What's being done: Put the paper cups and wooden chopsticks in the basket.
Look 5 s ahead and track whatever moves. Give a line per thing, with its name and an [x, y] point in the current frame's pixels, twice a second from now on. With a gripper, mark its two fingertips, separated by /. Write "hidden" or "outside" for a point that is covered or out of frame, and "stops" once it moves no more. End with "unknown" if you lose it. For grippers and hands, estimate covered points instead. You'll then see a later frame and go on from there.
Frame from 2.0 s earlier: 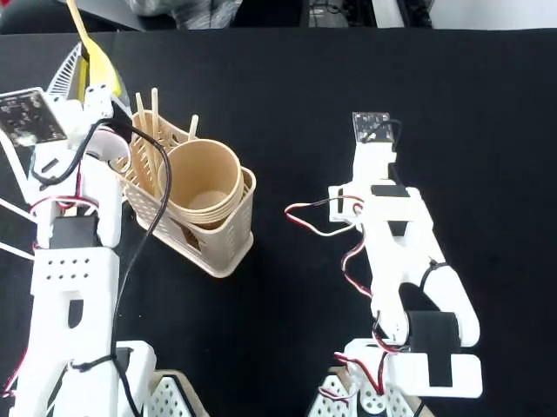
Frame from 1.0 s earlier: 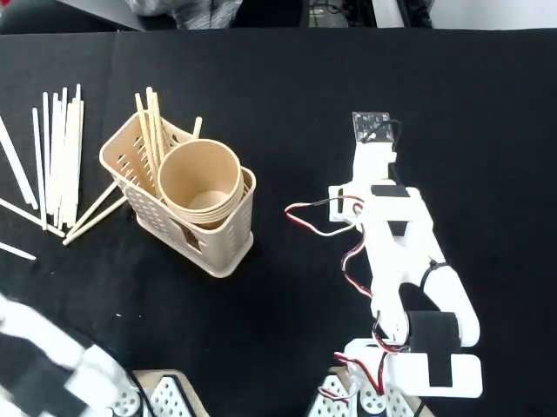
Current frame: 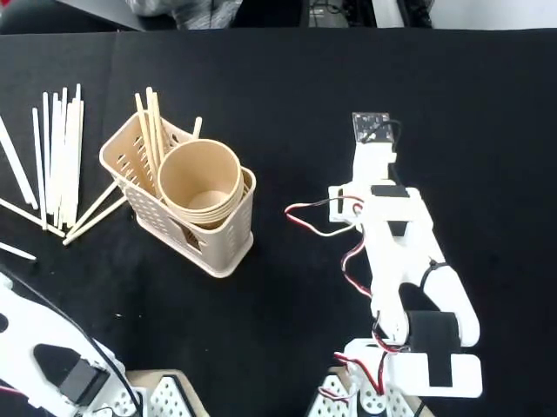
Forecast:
wooden chopstick: [7, 248] [5, 259] [3, 253] [6, 234] [18, 195] [30, 155] [71, 100] [115, 96] [144, 135] [155, 150] [155, 150]
left gripper: outside outside outside outside outside [0, 120]/[0, 117] [36, 62]/[40, 58] [79, 50]/[97, 43] [37, 95]/[49, 76] outside outside

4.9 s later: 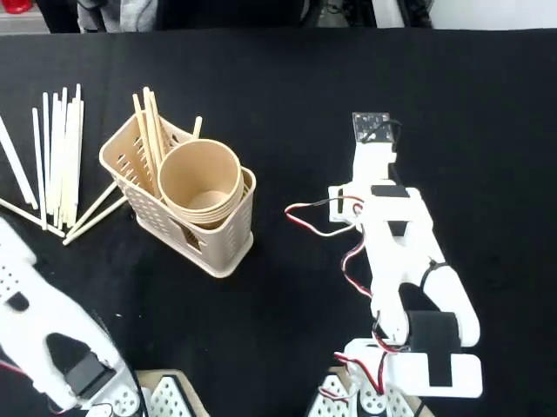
wooden chopstick: [19, 211] [16, 225] [11, 229] [4, 230] [17, 176] [29, 122] [54, 68] [86, 74] [99, 83] [122, 115] [146, 147]
wooden chopstick: [186, 163] [186, 163] [186, 163] [186, 163] [186, 163] [186, 163] [186, 163] [186, 163] [185, 163] [180, 160] [174, 157]
left gripper: outside outside outside outside outside outside [17, 35]/[24, 30] [58, 43]/[65, 39] [66, 63]/[74, 58] [36, 107]/[49, 98] [6, 152]/[24, 138]

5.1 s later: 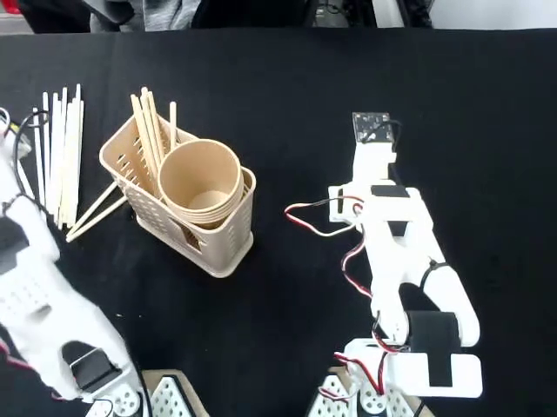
wooden chopstick: [10, 151] [10, 151] hidden hidden hidden hidden hidden [12, 226] hidden hidden hidden
wooden chopstick: [14, 153] [14, 153] hidden hidden hidden [26, 230] [25, 231] [24, 232] hidden hidden hidden
left gripper: [0, 161]/[19, 146] [0, 169]/[19, 161] [12, 174]/[21, 170] [10, 195]/[19, 191] [16, 229]/[24, 226] [17, 256]/[42, 250] [10, 235]/[26, 226] [3, 213]/[11, 201] [0, 201]/[5, 190] [0, 195]/[7, 188] [0, 190]/[8, 186]

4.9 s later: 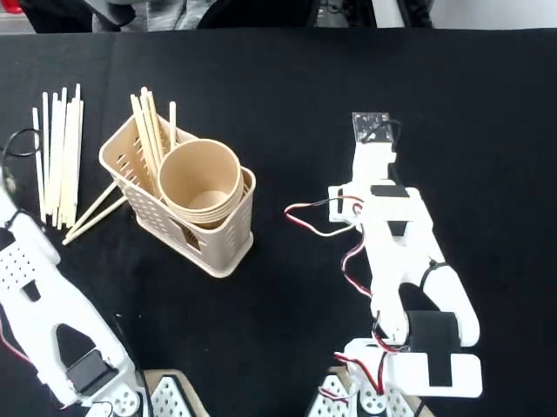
wooden chopstick: hidden hidden [16, 217] [33, 170] [73, 127] [128, 149] [145, 156] stops
left gripper: [0, 191]/[8, 187] [0, 189]/[8, 184] outside [4, 97]/[13, 92] [36, 90]/[45, 85] [77, 109]/[109, 99] [17, 135]/[41, 119] [0, 175]/[8, 159] [0, 198]/[9, 188] [0, 196]/[4, 192] outside

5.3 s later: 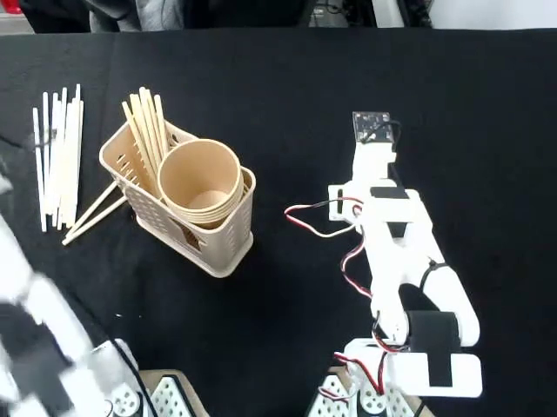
wooden chopstick: hidden [22, 139] [54, 109] [113, 125] [141, 151] stops
wooden chopstick: [39, 169] [39, 169] hidden [39, 169] [39, 169] [39, 169] [37, 171] [31, 178] [21, 189] [10, 200] [9, 202]
wooden chopstick: [47, 154] [47, 154] hidden [47, 154] [47, 154] [47, 154] [47, 154] hidden hidden [12, 174] [17, 141]
wooden chopstick: [53, 154] [53, 154] hidden [53, 154] [53, 154] [53, 154] [53, 154] hidden hidden [25, 176] [25, 176]
wooden chopstick: [57, 164] [57, 164] hidden [57, 164] [57, 164] [57, 164] [57, 164] hidden hidden [29, 190] [29, 190]
wooden chopstick: [62, 149] [62, 149] hidden [62, 149] [62, 149] [61, 149] [60, 149] hidden hidden [26, 200] hidden
wooden chopstick: [72, 147] [72, 147] hidden [72, 147] [72, 147] [71, 147] [63, 149] [48, 162] [37, 185] [26, 208] [66, 167]
wooden chopstick: [68, 164] [68, 164] hidden [68, 164] [68, 164] [67, 164] [60, 166] [47, 177] [39, 197] [31, 217] [59, 238]
wooden chopstick: [77, 162] [77, 162] hidden [77, 162] [77, 162] [76, 162] [66, 167] [52, 184] [45, 209] [37, 235] [63, 263]
left gripper: outside [3, 134]/[15, 128] [27, 91]/[37, 85] [61, 85]/[92, 73] [41, 120]/[84, 104] [20, 151]/[59, 138] [41, 169]/[70, 162] [43, 177]/[57, 173] [27, 197]/[44, 191] [12, 217]/[31, 210] [42, 265]/[68, 259]

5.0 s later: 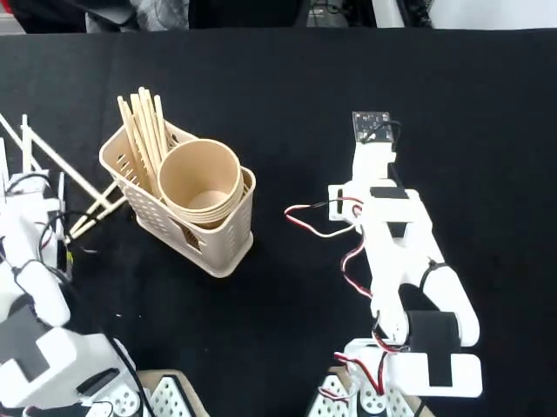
wooden chopstick: hidden [35, 230] hidden hidden hidden hidden [29, 129] [43, 76] [84, 87] [124, 107] [150, 151]
wooden chopstick: [66, 167] [79, 159] stops
wooden chopstick: [59, 238] [57, 239] [58, 225] [59, 211] [42, 191] [26, 170] [32, 130] [45, 75] [85, 85] [124, 105] [152, 150]
wooden chopstick: [63, 263] [61, 266] [63, 251] [65, 236] [50, 217] [37, 197] [46, 149] [56, 85] [93, 95] [127, 112] [146, 152]
left gripper: [42, 265]/[68, 259] [42, 262]/[71, 255] [50, 236]/[71, 231] [58, 210]/[70, 206] [39, 174]/[50, 169] [14, 129]/[24, 123] [0, 67]/[0, 60] [8, 28]/[11, 21] [50, 39]/[68, 30] [66, 59]/[99, 44] [0, 106]/[44, 72]

